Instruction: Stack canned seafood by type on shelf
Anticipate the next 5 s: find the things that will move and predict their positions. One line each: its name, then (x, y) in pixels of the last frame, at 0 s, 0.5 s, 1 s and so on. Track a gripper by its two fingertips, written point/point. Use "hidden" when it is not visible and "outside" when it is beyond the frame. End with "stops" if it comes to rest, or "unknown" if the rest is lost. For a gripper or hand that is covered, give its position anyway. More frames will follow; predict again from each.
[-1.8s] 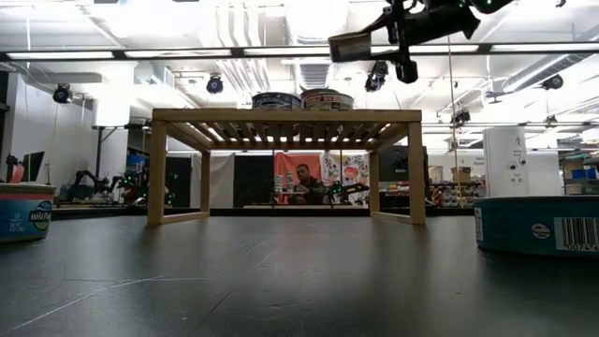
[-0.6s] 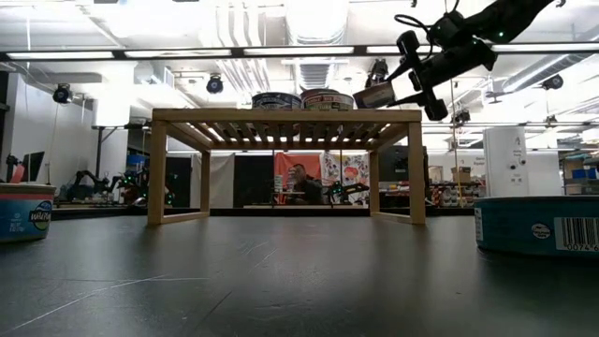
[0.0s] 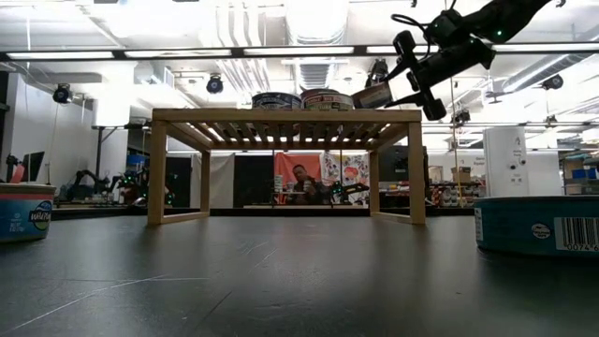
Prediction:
right gripper: (382, 81)/(385, 106) (380, 81)/(386, 106) (378, 80)/(384, 106) (376, 79)/(382, 105) (373, 79)/(379, 104) (369, 78)/(376, 103) (368, 81)/(377, 105) (368, 84)/(384, 108) (368, 85)/(388, 109) (366, 81)/(386, 108) (365, 76)/(383, 107)

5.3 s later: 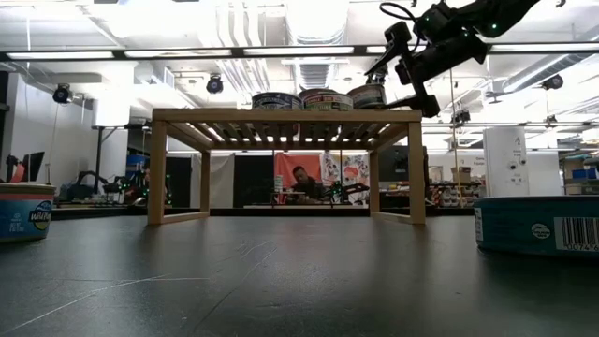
right gripper: (365, 74)/(382, 107) (364, 71)/(378, 106) (421, 13)/(421, 59) (426, 32)/(429, 64) (432, 51)/(436, 68) (437, 69)/(444, 73) (504, 136)/(515, 140) (515, 154)/(542, 156) (511, 153)/(542, 158) (484, 137)/(501, 145) (481, 125)/(499, 129)

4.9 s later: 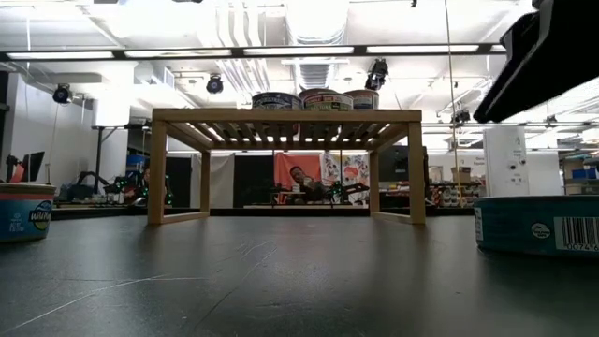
teal tuna can: (561, 227) (549, 227) (538, 227) (480, 227) (480, 227) (452, 226) (423, 226) (395, 226) (392, 226) (388, 226) (376, 226)
left gripper: outside outside (289, 35)/(284, 46) (285, 45)/(281, 56) outside outside outside (275, 122)/(271, 133) (283, 143)/(266, 183) (301, 161)/(276, 211) (316, 166)/(287, 218)
right gripper: (475, 117)/(493, 121) (504, 159)/(521, 162) (532, 201)/(548, 204) (465, 197)/(479, 200) (485, 129)/(492, 137) (475, 157)/(483, 163) (465, 184)/(473, 190) (455, 212)/(463, 216) (453, 209)/(460, 214) (450, 223)/(458, 228) (439, 238)/(447, 243)

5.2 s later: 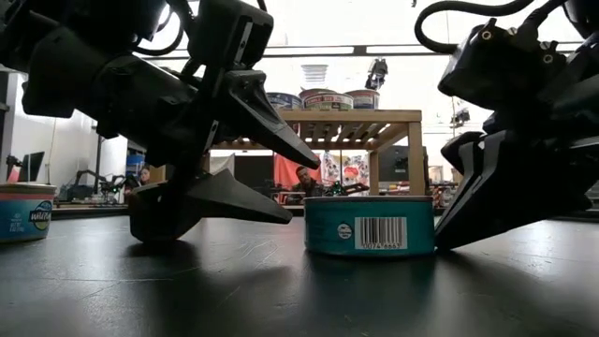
teal tuna can: (370, 226) (370, 226) (370, 226) (365, 226) (369, 219) (377, 208) (385, 197) (393, 188) stops
left gripper: (320, 166)/(291, 217) (321, 166)/(293, 218) (322, 166)/(295, 218) (323, 165)/(297, 218) (325, 164)/(297, 218) (329, 159)/(300, 216) (348, 139)/(314, 209) (364, 122)/(327, 196) (364, 124)/(326, 200) (363, 135)/(317, 212) (379, 149)/(325, 225)
right gripper: (432, 242)/(441, 248) (424, 220)/(432, 225) (415, 197)/(424, 203) (407, 189)/(415, 194) (415, 190)/(425, 196) (426, 192)/(440, 198) (437, 195)/(451, 203) (444, 197)/(456, 208) (443, 196)/(455, 206) (439, 197)/(449, 207) (433, 204)/(443, 213)

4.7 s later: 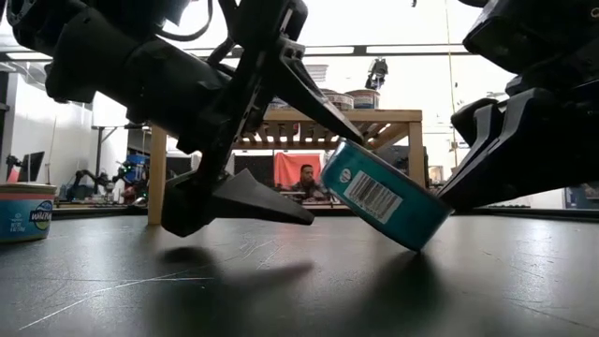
teal tuna can: (387, 196) (392, 190) (412, 183) (418, 185) (408, 185) (402, 185) (351, 113) (246, 47) (221, 17) (264, 9) (290, 4)
left gripper: (362, 141)/(313, 219) (390, 155)/(333, 228) (401, 163)/(347, 232) (388, 192)/(356, 213) (404, 163)/(367, 177) (400, 158)/(366, 169) (339, 82)/(314, 100) (235, 15)/(216, 46) (205, 0)/(199, 23) (251, 0)/(246, 16) (284, 0)/(279, 7)
right gripper: (436, 198)/(446, 208) (431, 207)/(441, 216) (429, 223)/(437, 233) (446, 226)/(458, 236) (443, 227)/(455, 237) (443, 220)/(455, 229) (479, 135)/(488, 144) (438, 54)/(443, 61) (379, 44)/(384, 52) outside outside

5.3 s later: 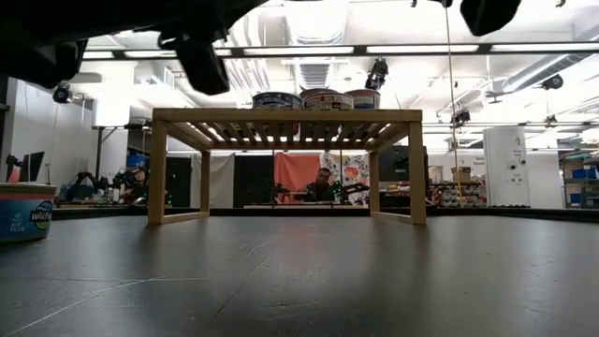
teal tuna can: hidden (312, 0) (329, 0) (366, 20) (382, 56) (375, 44) (371, 48) (370, 49) (360, 60) (301, 30) (242, 0)
left gripper: (292, 0)/(285, 0) (301, 0)/(296, 0) (304, 0)/(302, 0) (293, 0)/(287, 0) (299, 0)/(289, 0) (343, 0)/(346, 3) (345, 16)/(354, 25) (343, 21)/(353, 30) (334, 34)/(343, 43) (282, 17)/(287, 22) (230, 0)/(231, 0)
right gripper: outside outside outside outside (384, 26)/(397, 44) (376, 13)/(386, 27) (373, 18)/(381, 30) (373, 19)/(381, 31) (384, 15)/(389, 28) (386, 17)/(391, 27) (387, 19)/(392, 26)

